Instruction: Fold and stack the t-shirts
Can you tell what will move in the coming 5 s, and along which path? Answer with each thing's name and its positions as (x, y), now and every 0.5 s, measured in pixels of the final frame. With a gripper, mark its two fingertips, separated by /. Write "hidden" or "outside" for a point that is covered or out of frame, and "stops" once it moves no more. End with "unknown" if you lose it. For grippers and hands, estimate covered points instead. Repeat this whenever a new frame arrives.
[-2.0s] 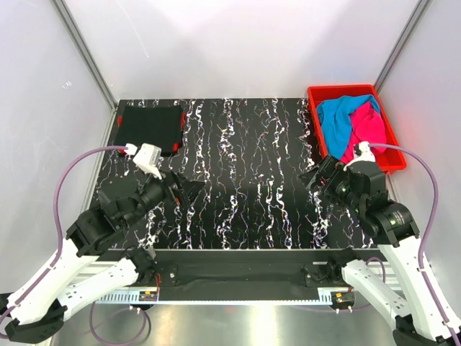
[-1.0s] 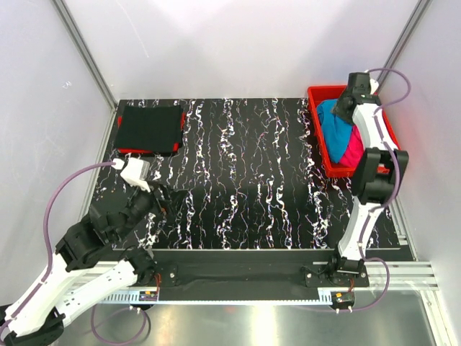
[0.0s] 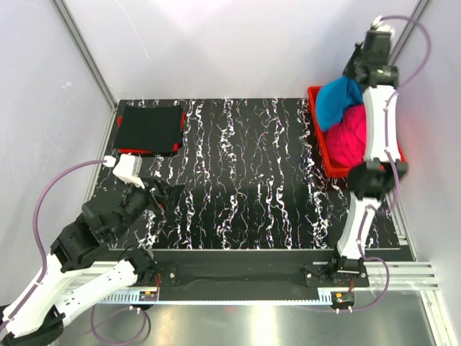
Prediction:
blue t-shirt: (341, 103) (276, 147) (260, 195) (259, 196) (259, 196) (259, 196) (259, 196) (259, 196) (257, 192) (255, 187) (254, 185)
pink t-shirt: (355, 135) (352, 143) (334, 143) (335, 143) (343, 138) (350, 134) stops
robot's left gripper: (159, 178)/(184, 183) (186, 168)/(211, 172) (186, 188)/(209, 185) (196, 198)/(219, 196) (214, 199)/(235, 200) (218, 196)/(239, 197) (208, 193)/(229, 194) (212, 220)/(231, 221) (223, 200)/(224, 200) (204, 157)/(212, 155) (229, 195)/(245, 199)
robot's right gripper: (348, 70)/(348, 70) (295, 105)/(295, 105) (281, 172)/(289, 177) (333, 122)/(344, 132) (353, 118)/(353, 118) (368, 112)/(370, 115) (333, 121)/(349, 131) (275, 208)/(290, 210) (269, 216)/(283, 219) (261, 197)/(272, 199) (289, 179)/(301, 185)

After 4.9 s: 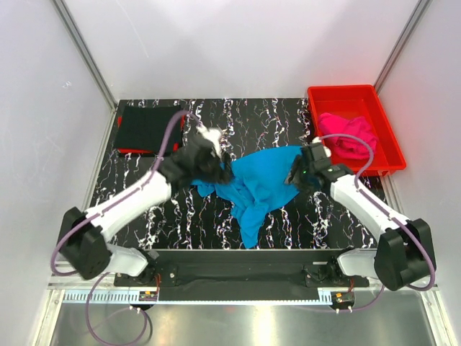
blue t-shirt: (254, 185) (254, 185) (254, 185) (254, 185) (254, 185) (256, 181) (250, 181) (246, 180) (242, 179) (238, 177) (231, 172)
robot's left gripper: (216, 174)/(232, 176) (244, 224)/(256, 232) (251, 240)/(257, 248) (249, 241)/(254, 247) (252, 246)/(252, 246) (242, 200)/(242, 200) (177, 169)/(177, 169) (161, 173)/(161, 173) (151, 170)/(151, 170) (145, 177)/(145, 177) (141, 181)/(141, 181)
robot's right gripper: (285, 183)/(297, 188) (298, 172)/(309, 179) (301, 172)/(312, 180) (301, 174)/(311, 182) (301, 176)/(311, 184) (299, 178)/(308, 186) (291, 183)/(301, 191) (298, 187)/(300, 188) (319, 166)/(319, 166) (286, 148)/(286, 148) (270, 134)/(279, 136)

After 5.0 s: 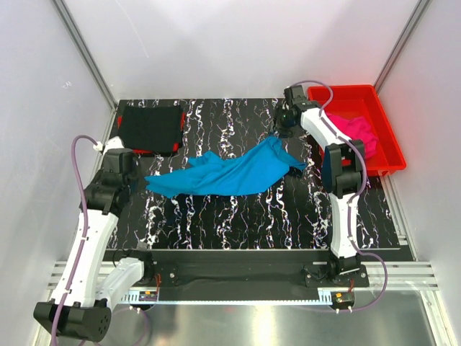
blue t-shirt: (231, 172) (231, 172) (231, 172) (232, 175) (234, 178) (236, 181) (236, 181) (236, 181) (236, 181) (236, 180) (237, 184)
robot's left gripper: (140, 180)/(140, 180) (149, 180)/(149, 180) (155, 182)/(155, 182) (154, 183)/(154, 183) (160, 187)/(160, 187) (160, 191)/(160, 191) (157, 188)/(157, 188) (156, 187)/(156, 187) (157, 187)/(157, 187) (147, 179)/(147, 179) (151, 183)/(151, 183)
robot's right gripper: (270, 134)/(278, 137) (283, 160)/(290, 164) (274, 173)/(280, 177) (286, 176)/(286, 176) (293, 159)/(293, 159) (271, 168)/(277, 169) (281, 156)/(286, 157) (284, 172)/(289, 174) (284, 168)/(284, 168) (306, 180)/(306, 180) (297, 202)/(302, 203)

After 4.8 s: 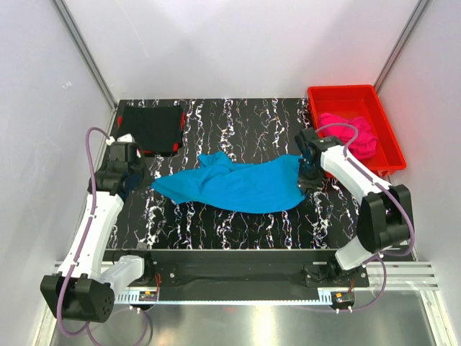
blue t-shirt: (236, 184) (237, 184) (238, 185) (239, 185) (239, 185) (240, 185) (243, 185) (244, 187) (228, 151) (221, 92) (241, 136)
robot's left gripper: (148, 180)/(148, 180) (148, 187)/(148, 187) (143, 186)/(143, 186) (152, 187)/(152, 187) (162, 185)/(162, 185) (161, 185)/(161, 185) (124, 140)/(124, 140) (111, 159)/(111, 159) (127, 61)/(127, 61) (113, 48)/(113, 48) (155, 172)/(155, 172)
robot's right gripper: (304, 195)/(304, 195) (294, 199)/(302, 201) (298, 188)/(310, 190) (301, 191)/(309, 197) (301, 209)/(307, 217) (307, 210)/(307, 210) (363, 138)/(363, 138) (387, 163)/(387, 163) (310, 55)/(310, 55) (350, 54)/(350, 54) (325, 181)/(325, 181)

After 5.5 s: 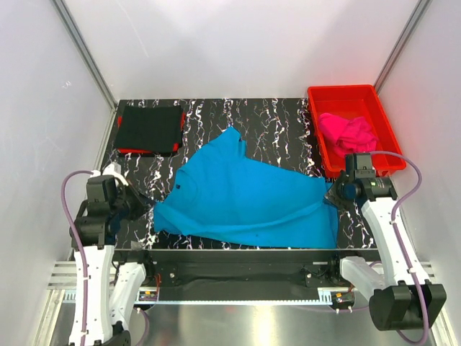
blue t-shirt: (240, 200) (235, 157) (220, 114) (195, 104) (220, 173) (218, 149) (213, 92) (228, 132) (234, 168) (233, 176) (233, 175)
robot's left gripper: (154, 202)/(154, 202) (148, 181)/(148, 181) (119, 30)/(119, 30) (60, 66)/(60, 66) (60, 108)/(60, 108) (96, 44)/(96, 44) (109, 48)/(109, 48) (140, 149)/(140, 149) (150, 192)/(150, 192) (151, 189)/(151, 189) (157, 171)/(157, 171)
robot's right gripper: (325, 201)/(325, 201) (322, 178)/(322, 178) (318, 35)/(318, 35) (357, 59)/(357, 59) (376, 105)/(376, 105) (333, 64)/(333, 64) (336, 55)/(336, 55) (332, 152)/(332, 152) (324, 195)/(324, 195) (326, 201)/(326, 201) (326, 194)/(326, 194)

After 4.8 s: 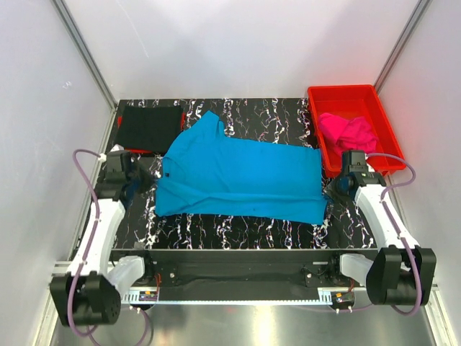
robot's left gripper: (156, 178)/(156, 178) (160, 165)/(160, 165) (153, 162)/(153, 162) (146, 186)/(146, 186) (147, 199)/(147, 199) (152, 187)/(152, 187) (159, 178)/(159, 178) (163, 172)/(163, 172) (152, 165)/(167, 155) (160, 203)/(174, 193) (159, 214)/(172, 203)
robot's right gripper: (326, 197)/(326, 197) (323, 193)/(323, 193) (324, 191)/(324, 191) (329, 208)/(329, 208) (330, 218)/(330, 218) (326, 204)/(326, 204) (320, 201)/(320, 201) (322, 200)/(322, 200) (322, 191)/(325, 194) (320, 218)/(321, 220) (323, 218)/(325, 220)

